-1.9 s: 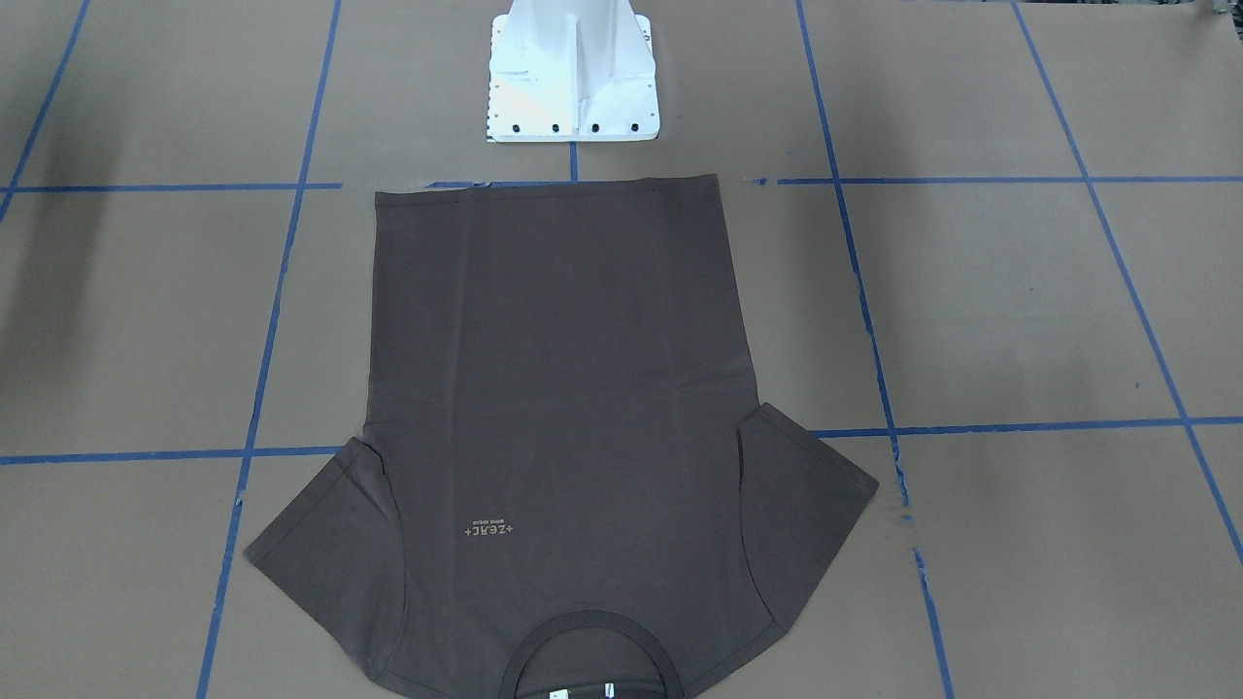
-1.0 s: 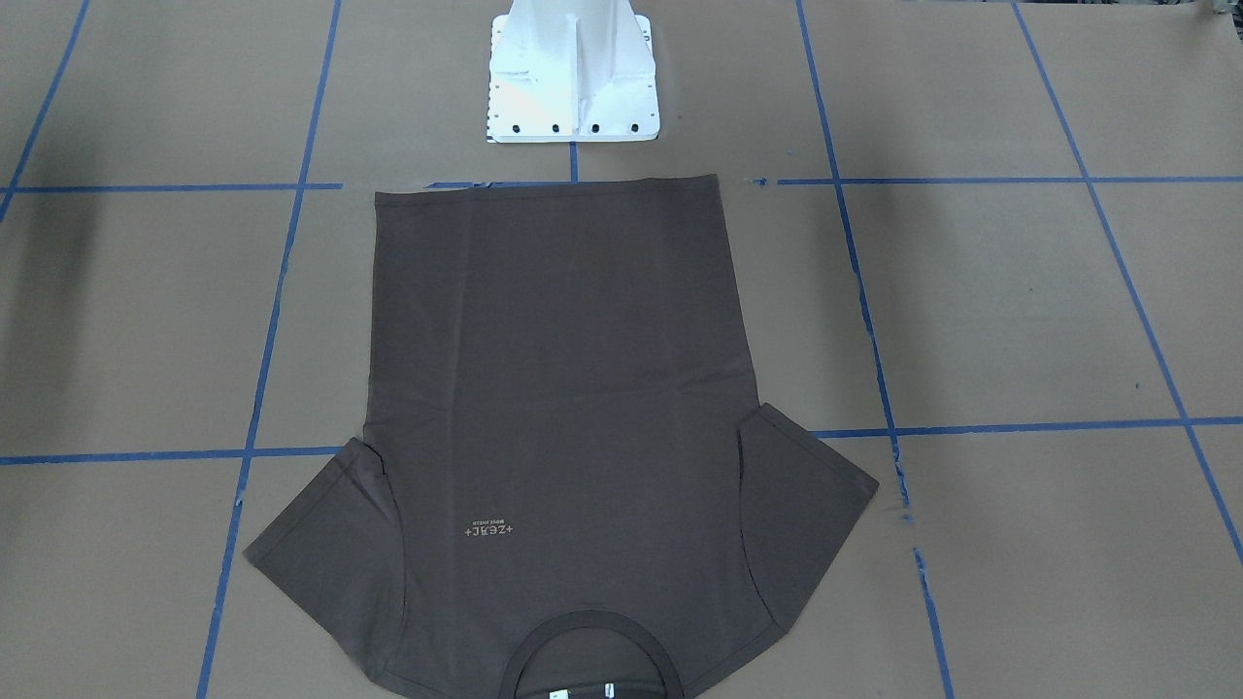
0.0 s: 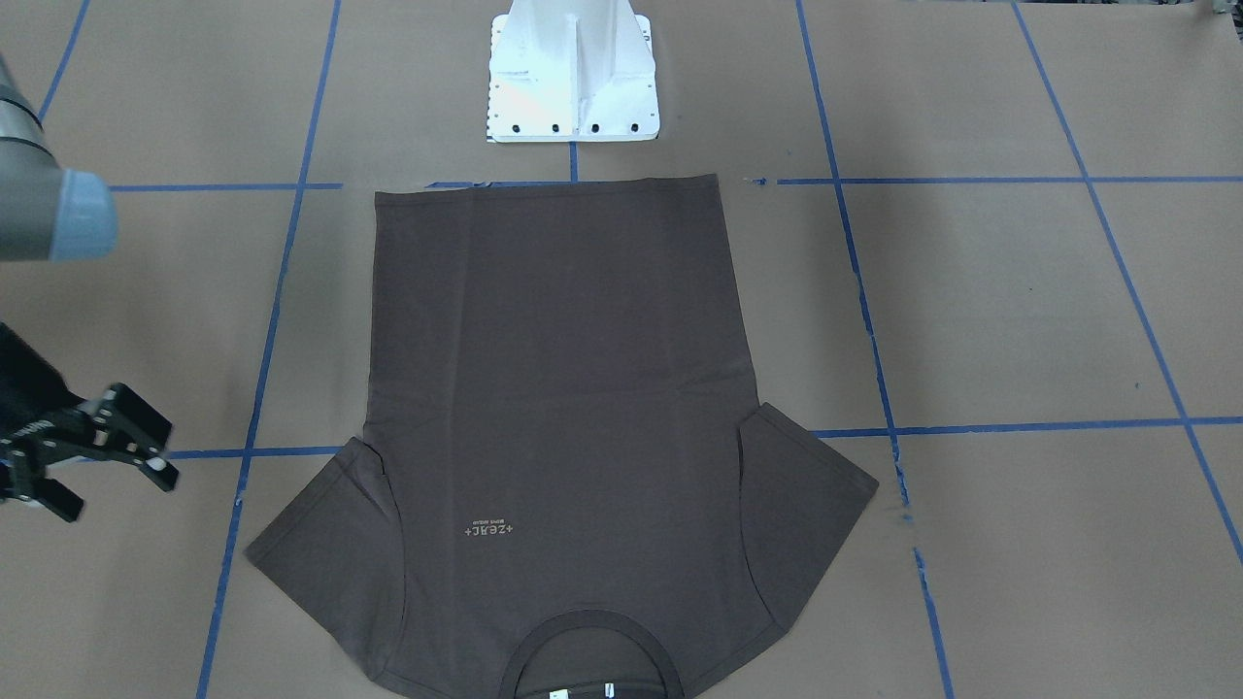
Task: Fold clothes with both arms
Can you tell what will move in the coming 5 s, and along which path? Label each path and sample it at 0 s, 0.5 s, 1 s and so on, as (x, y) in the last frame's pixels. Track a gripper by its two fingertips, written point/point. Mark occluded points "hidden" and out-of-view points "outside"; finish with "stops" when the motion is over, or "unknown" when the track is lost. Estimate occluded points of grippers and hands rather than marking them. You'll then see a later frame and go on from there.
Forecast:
robot's right gripper: (160, 482)/(69, 511) (254, 547)/(184, 567) (293, 546)/(230, 560) (291, 551)/(231, 562) (286, 554)/(227, 564) (289, 554)/(234, 562) (289, 555)/(235, 562) (291, 554)/(238, 560) (290, 555)/(246, 560) (289, 560)/(288, 560) (379, 544)/(378, 544)

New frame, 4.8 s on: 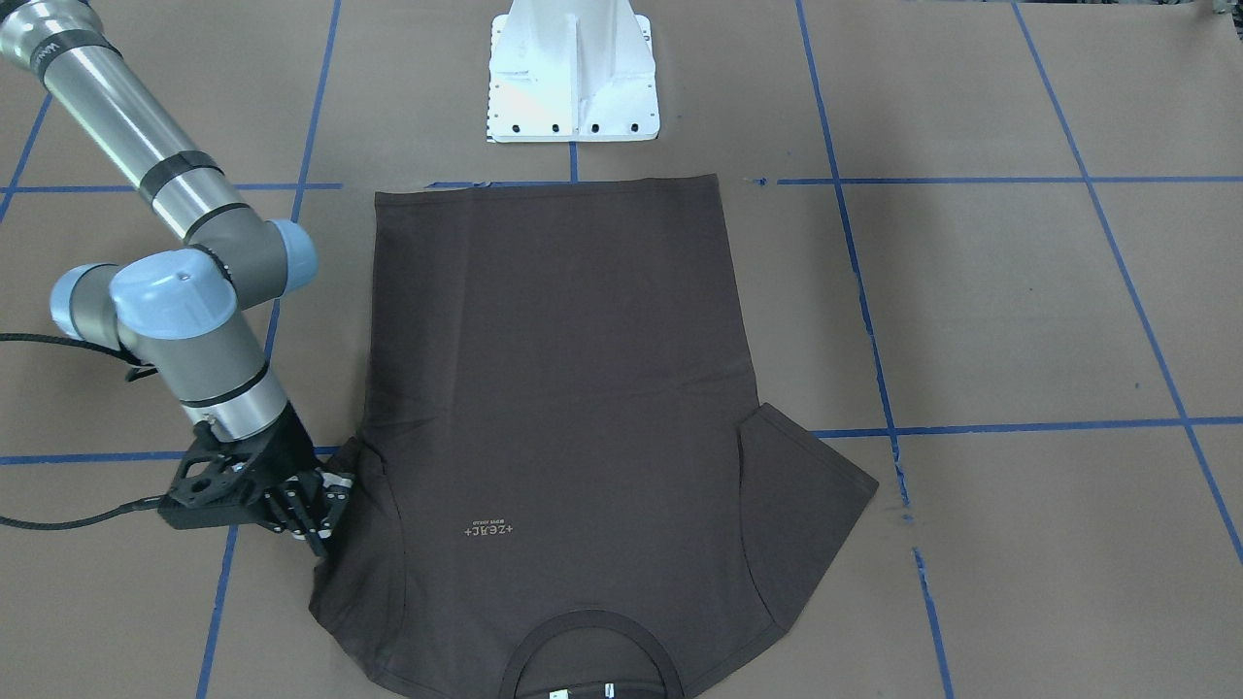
robot's left gripper: outside outside outside outside outside/(1163, 293) (1075, 423)/(1004, 413) (976, 505)/(922, 508) (915, 489)/(864, 491) (892, 482)/(848, 483) stops
robot's right gripper: (325, 553)/(324, 553) (433, 530)/(432, 530) (472, 529)/(455, 529) (456, 530)/(379, 541) (228, 497)/(135, 527) (126, 475)/(31, 510) (118, 475)/(23, 509) stops

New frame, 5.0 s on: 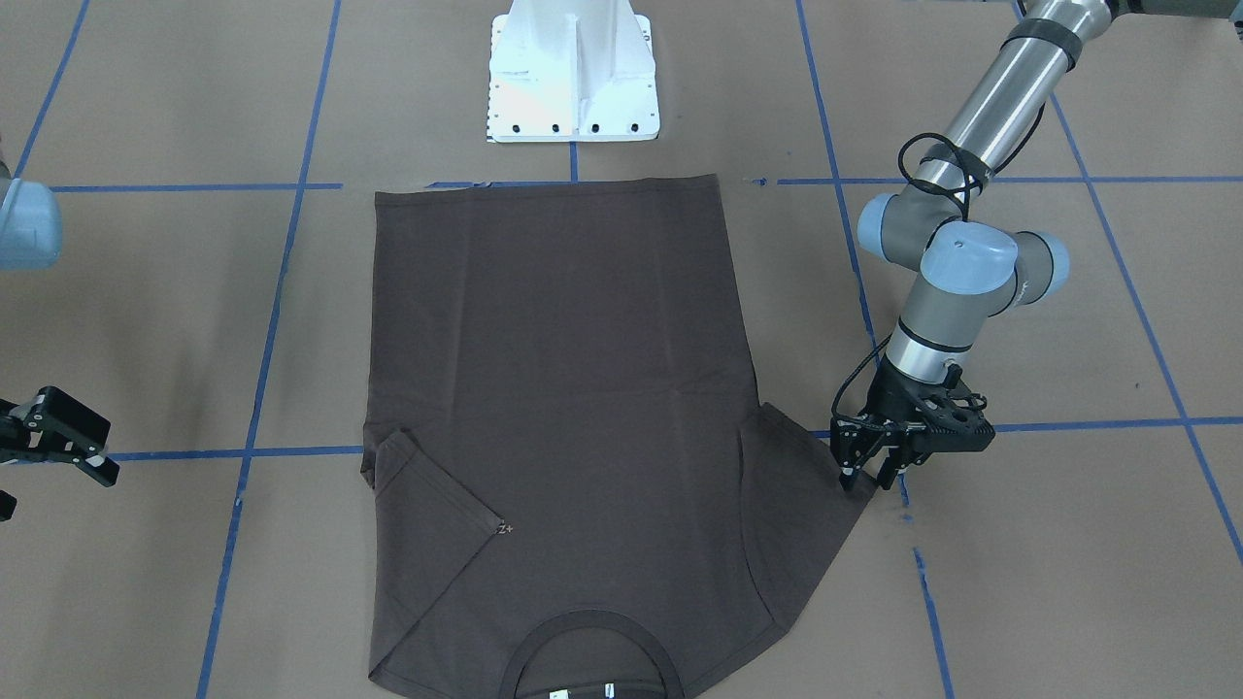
robot's left gripper: (882, 483)/(844, 484) (857, 488)/(854, 488) (817, 498)/(815, 498) (740, 491)/(738, 491) (711, 498)/(709, 498) (731, 463)/(678, 466) (751, 359)/(679, 349) (728, 248)/(667, 239) (740, 192)/(686, 191) (732, 175)/(691, 178) (721, 177)/(694, 179)
robot's right gripper: (112, 481)/(17, 513) (111, 481)/(16, 513) (111, 481)/(16, 512) (109, 481)/(14, 513) (109, 481)/(14, 512) (148, 469)/(55, 500) (326, 380)/(248, 401) (403, 255)/(338, 268) (396, 223)/(334, 232) stops

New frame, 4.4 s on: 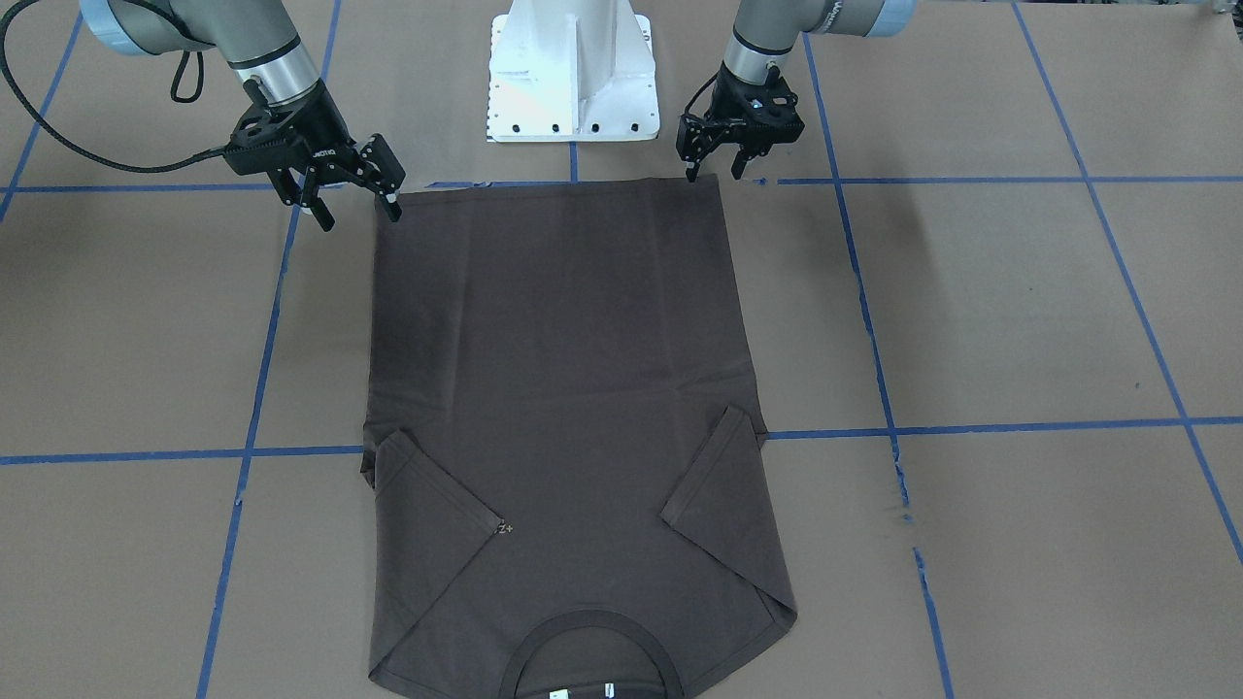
robot's left gripper: (734, 177)/(690, 180) (724, 176)/(695, 178) (719, 179)/(692, 181) (716, 181)/(696, 183) (706, 182)/(705, 182) stops
robot's right gripper: (396, 221)/(334, 230) (398, 219)/(336, 229) (399, 218)/(337, 228) (400, 217)/(338, 227) (400, 217)/(339, 227) (400, 224)/(350, 227) (396, 224)/(354, 224) (403, 209)/(364, 209) (406, 202)/(369, 201) stops

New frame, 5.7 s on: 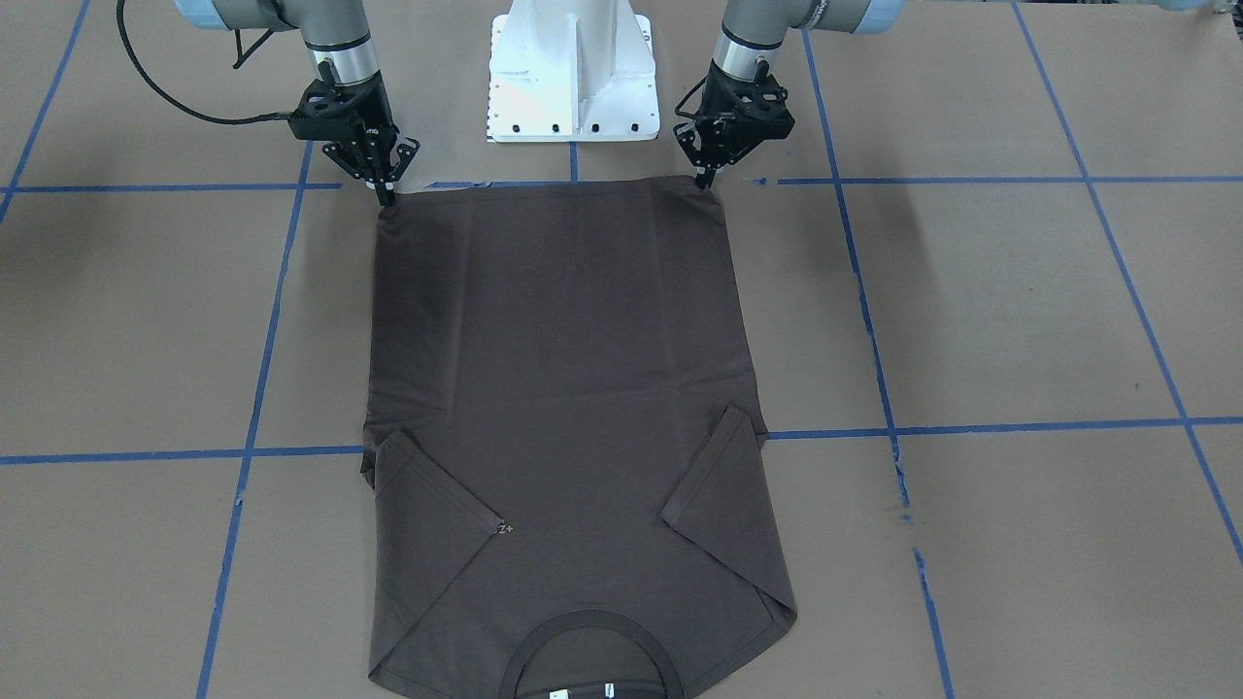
dark brown t-shirt: (565, 447) (566, 397) (567, 347) (567, 320) (569, 354) (574, 379) (579, 403) (583, 424) stops
robot's left gripper: (703, 186)/(702, 186) (707, 120)/(706, 120) (716, 42)/(715, 42) (716, 68)/(715, 68) (764, 154)/(763, 154) (791, 303)/(789, 303) (798, 423)/(797, 423) (797, 475)/(796, 475) (793, 489)/(791, 489) (808, 482)/(775, 481) (830, 397)/(760, 388)
robot's right gripper: (389, 205)/(389, 205) (389, 153)/(388, 153) (382, 48)/(382, 48) (386, 78)/(386, 78) (357, 153)/(356, 153) (343, 290)/(342, 290) (365, 426)/(364, 426) (379, 493)/(378, 493) (372, 504)/(371, 503) (383, 510)/(355, 507) (409, 491)/(330, 492)

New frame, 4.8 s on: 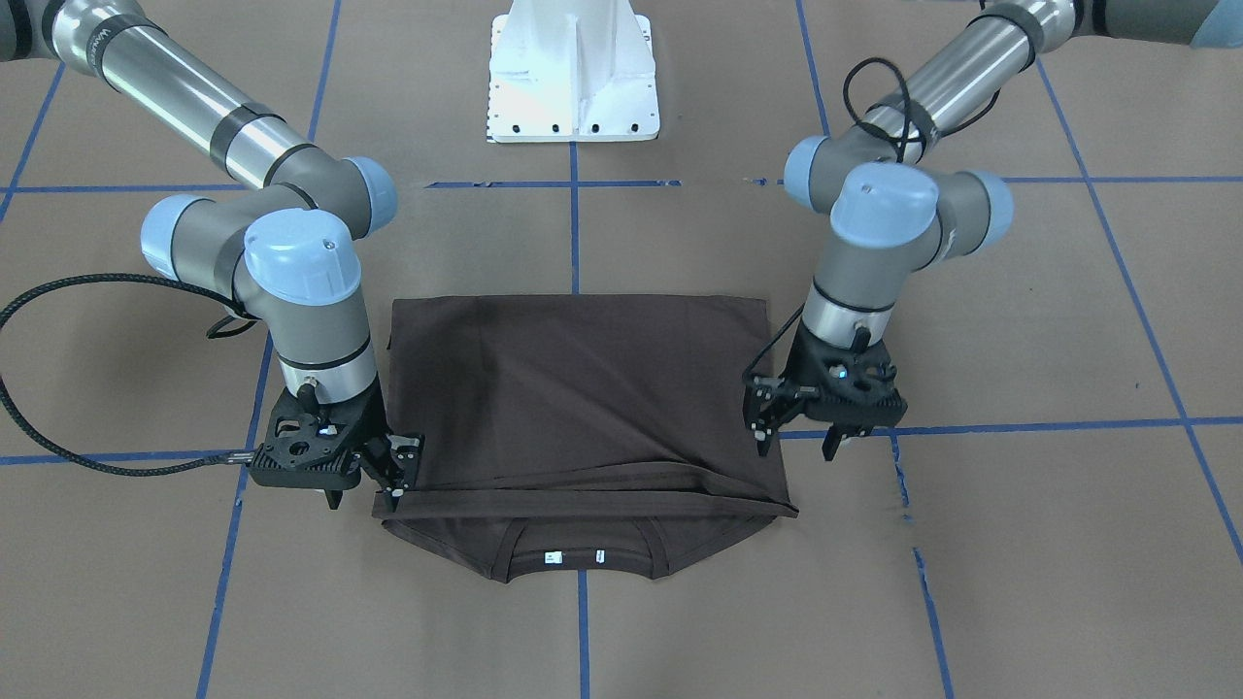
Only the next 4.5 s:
dark brown t-shirt: (583, 427) (583, 427) (583, 427) (583, 427) (583, 427) (625, 440) (672, 454) (712, 469) (721, 486) (730, 504)
robot's left gripper: (829, 441)/(765, 435) (806, 354)/(743, 347) (772, 327)/(737, 323) (772, 323)/(738, 319) (763, 316)/(731, 312) (753, 317)/(751, 317) (855, 383)/(853, 383) (935, 533)/(932, 533) (932, 616)/(923, 616) (974, 563)/(906, 556)
robot's right gripper: (394, 504)/(341, 503) (412, 484)/(329, 487) (413, 483)/(330, 486) (411, 484)/(328, 486) (410, 484)/(327, 487) (410, 484)/(327, 486) (411, 483)/(328, 485) (413, 481)/(331, 482) (429, 456)/(348, 459) (525, 452)/(448, 450)

